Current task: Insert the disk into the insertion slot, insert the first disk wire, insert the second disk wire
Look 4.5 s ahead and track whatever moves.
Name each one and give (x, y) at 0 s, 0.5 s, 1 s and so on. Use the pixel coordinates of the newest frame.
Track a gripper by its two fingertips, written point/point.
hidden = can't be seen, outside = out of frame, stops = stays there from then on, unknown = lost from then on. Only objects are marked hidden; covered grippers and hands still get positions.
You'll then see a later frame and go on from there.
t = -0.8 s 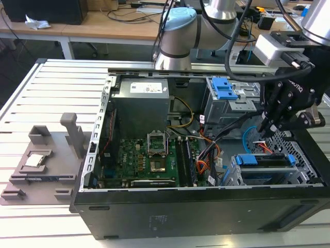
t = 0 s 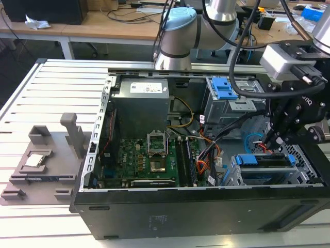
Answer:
gripper: (272, 140)/(274, 143) (272, 141)/(274, 144) (270, 146)/(272, 149) (269, 148)/(271, 151) (270, 148)/(271, 151) (269, 149)/(270, 152) (269, 151)/(270, 154) (270, 147)/(273, 153) (277, 137)/(278, 139) (282, 131)/(282, 131)

